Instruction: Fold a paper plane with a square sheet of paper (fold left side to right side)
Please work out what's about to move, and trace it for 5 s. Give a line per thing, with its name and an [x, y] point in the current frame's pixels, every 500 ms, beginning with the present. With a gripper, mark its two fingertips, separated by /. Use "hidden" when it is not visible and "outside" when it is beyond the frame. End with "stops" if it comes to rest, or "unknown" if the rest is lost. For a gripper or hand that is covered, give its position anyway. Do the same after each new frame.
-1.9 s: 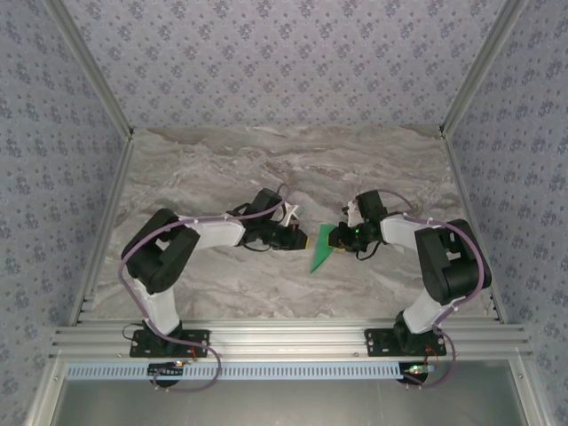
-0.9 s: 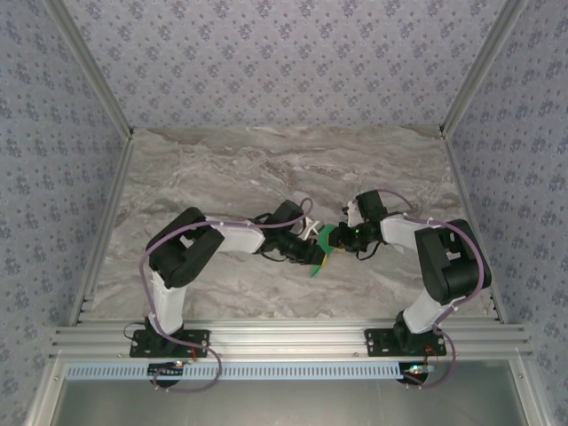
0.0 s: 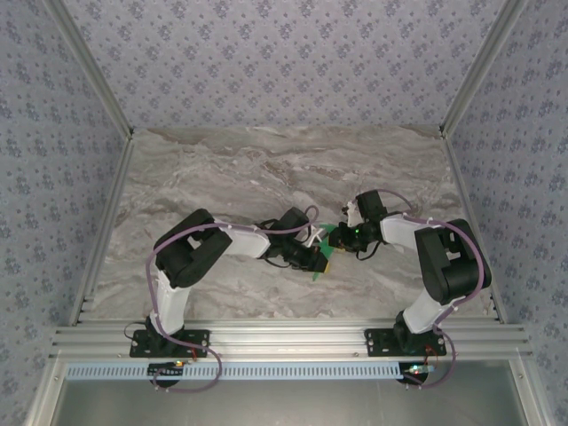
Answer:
robot's left gripper: [326, 272]/[327, 272] [326, 276]/[328, 276] [322, 284]/[324, 284] [316, 292]/[318, 292] [327, 272]/[328, 272] [322, 278]/[322, 278] stops
robot's right gripper: [328, 245]/[332, 246] [329, 247]/[332, 248] [328, 248]/[332, 249] [328, 248]/[332, 249] [329, 248]/[331, 249] [332, 242]/[332, 243] [324, 253]/[324, 253] [319, 259]/[319, 259] [323, 251]/[323, 251] [330, 239]/[330, 239] [337, 228]/[337, 228]

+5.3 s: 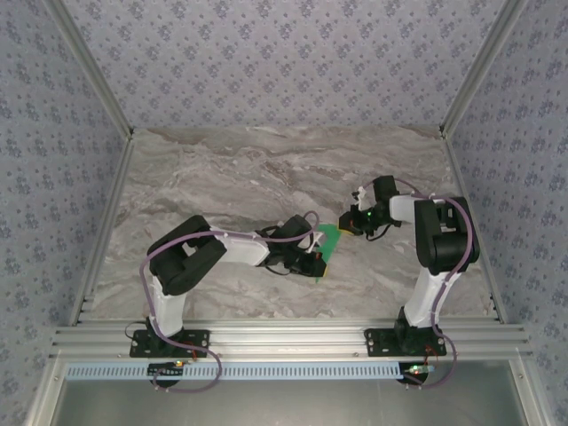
green folded paper: [326, 245] [326, 245] [323, 248] [323, 248] [314, 246] [306, 243] [303, 243] [320, 254] stops
robot's left gripper: [324, 275]/[324, 275] [321, 276]/[321, 276] [311, 287]/[312, 287] [280, 246]/[290, 248] [251, 242]/[266, 243] [247, 241]/[262, 241] [237, 240]/[254, 239] [231, 241]/[254, 239] stops
robot's right gripper: [337, 228]/[337, 228] [336, 227]/[337, 227] [336, 215]/[341, 218] [324, 213]/[342, 215] [313, 248]/[334, 248] [324, 248]/[324, 248] [315, 249]/[317, 249] [315, 249]/[333, 247] [314, 263]/[329, 261] [315, 266]/[326, 265] [313, 268]/[321, 268]

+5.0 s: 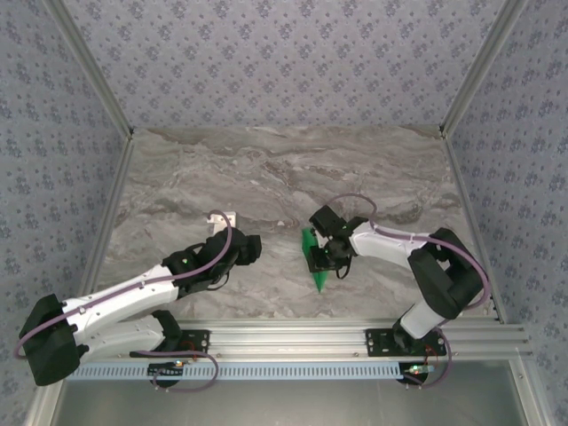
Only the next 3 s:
green folded paper: [316, 255] [311, 220] [311, 203] stops
robot's left gripper: [229, 240]/[254, 238] [224, 240]/[251, 238] [218, 244]/[249, 242] [219, 244]/[250, 244] [203, 236]/[232, 227] [157, 222]/[187, 209] [151, 226]/[183, 219]
robot's right gripper: [313, 269]/[321, 268] [312, 233]/[313, 233] [309, 209]/[312, 209] [308, 212]/[315, 212] [307, 205]/[323, 204] [372, 199]/[406, 203] [387, 212]/[417, 218]

